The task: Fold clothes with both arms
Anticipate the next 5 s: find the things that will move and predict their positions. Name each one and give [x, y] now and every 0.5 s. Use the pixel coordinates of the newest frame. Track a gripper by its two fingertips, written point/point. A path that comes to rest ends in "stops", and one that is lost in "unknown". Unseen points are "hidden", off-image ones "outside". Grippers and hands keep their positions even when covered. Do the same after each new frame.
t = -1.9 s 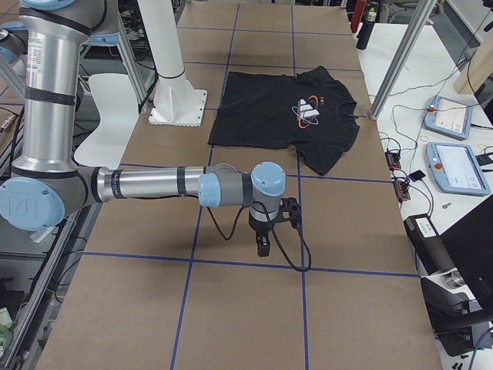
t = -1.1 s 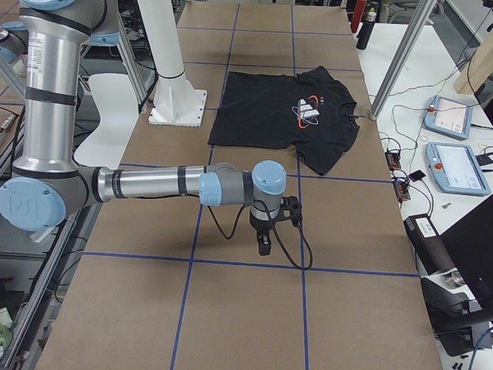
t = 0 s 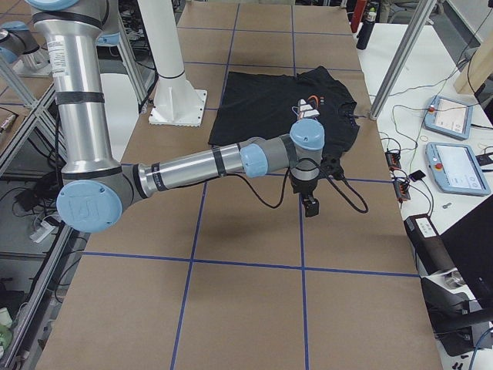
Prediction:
robot's left gripper: outside outside [311, 4]/[303, 11] [310, 7]/[302, 13] stops
robot's right gripper: [297, 193]/[308, 214] [313, 174]/[323, 195] [320, 151]/[326, 170] [322, 152]/[325, 169] [323, 161]/[326, 176] [324, 167]/[326, 177] [325, 171]/[325, 171] [330, 157]/[330, 157] [334, 125]/[334, 125] [330, 113]/[330, 113] [324, 113]/[323, 114]

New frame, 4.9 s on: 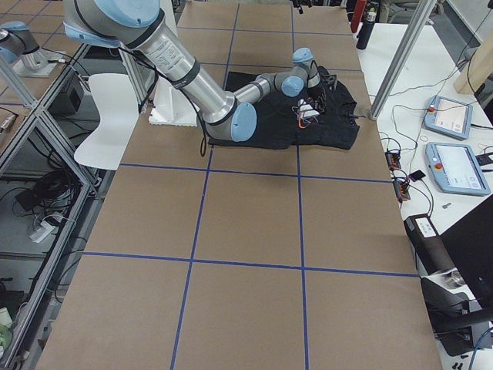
robot's left gripper: [310, 9]/[301, 15] [312, 10]/[304, 16] [319, 27]/[316, 33] [324, 48]/[323, 55] [323, 58]/[323, 65] [322, 62]/[322, 68] [320, 67]/[320, 72] [320, 67]/[320, 71] [321, 69]/[321, 69] [322, 67]/[322, 68] [325, 67]/[325, 67]
robot's right gripper: [324, 113]/[324, 114] [326, 105]/[325, 114] [318, 110]/[320, 124] [307, 137]/[312, 153] [297, 162]/[303, 182] [296, 168]/[302, 188] stops

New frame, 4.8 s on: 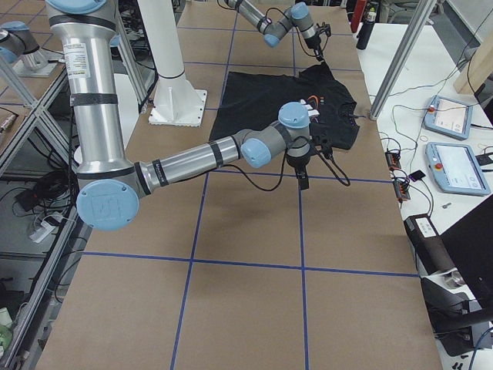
robot's left gripper: [323, 66]/[323, 66] [327, 75]/[327, 75] [326, 86]/[326, 87] [325, 87]/[327, 91] [314, 68]/[314, 76] [293, 47]/[291, 53] [272, 49]/[269, 56] [251, 59]/[248, 66] [235, 66]/[233, 73] [233, 70]/[230, 76] [232, 71]/[231, 76]
robot's right gripper: [297, 168]/[303, 188] [297, 168]/[303, 188] [298, 168]/[304, 188] [299, 167]/[305, 187] [302, 149]/[305, 169] [286, 127]/[286, 145] [253, 123]/[250, 140] [230, 127]/[227, 143] [226, 125]/[222, 141] stops

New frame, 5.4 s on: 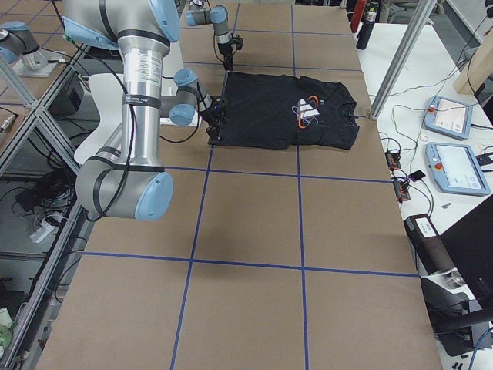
robot's right gripper: [225, 125]/[222, 141] [225, 125]/[222, 141] [225, 125]/[222, 141] [225, 125]/[221, 141] [225, 124]/[222, 140] [226, 122]/[222, 138] [226, 123]/[222, 138] [218, 132]/[215, 143] [215, 139]/[212, 147] stops

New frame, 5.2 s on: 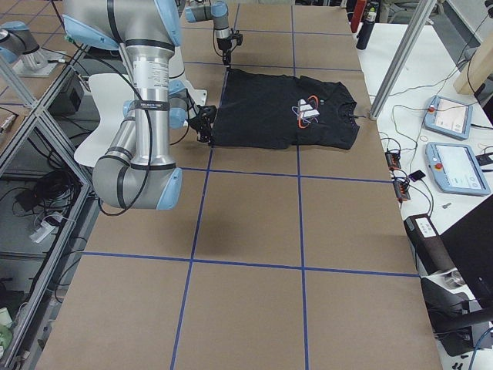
black printed T-shirt: [285, 112] [285, 112] [285, 111] [285, 111] [272, 107] [258, 104] [257, 103] [266, 105] [275, 108] [280, 109] [281, 111]
robot's left gripper: [229, 72]/[229, 72] [229, 72]/[229, 72] [229, 72]/[229, 72] [230, 70]/[230, 70] [234, 55]/[234, 55] [222, 39]/[222, 39] [214, 39]/[214, 39] [250, 52]/[250, 52] [277, 43]/[277, 43] [296, 49]/[296, 49] [306, 61]/[306, 61]
robot's right gripper: [213, 142]/[212, 145] [212, 142]/[212, 144] [212, 143]/[212, 143] [220, 134]/[220, 135] [230, 119]/[230, 119] [201, 100]/[201, 100] [198, 95]/[198, 96] [237, 100]/[236, 100] [267, 104]/[267, 104] [287, 109]/[287, 109] [299, 120]/[299, 120]

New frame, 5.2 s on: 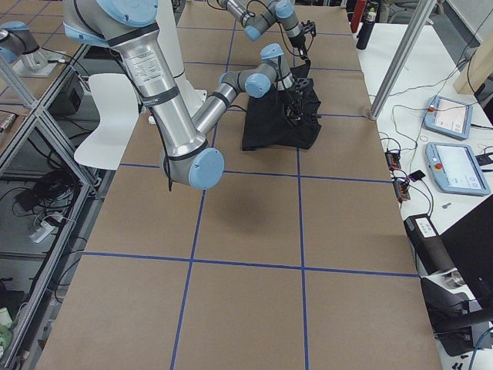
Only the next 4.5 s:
robot's left gripper: [309, 65]/[309, 65] [311, 72]/[311, 72] [313, 72]/[312, 72] [312, 62]/[310, 69] [292, 53]/[288, 60] [271, 67]/[266, 73] [267, 71]/[263, 78] [266, 75]/[263, 79] [264, 77]/[262, 79] [263, 78]/[263, 78]
robot's right gripper: [303, 127]/[303, 127] [308, 139]/[307, 139] [308, 142]/[308, 142] [312, 133]/[309, 142] [301, 121]/[298, 136] [295, 120]/[293, 136] stops

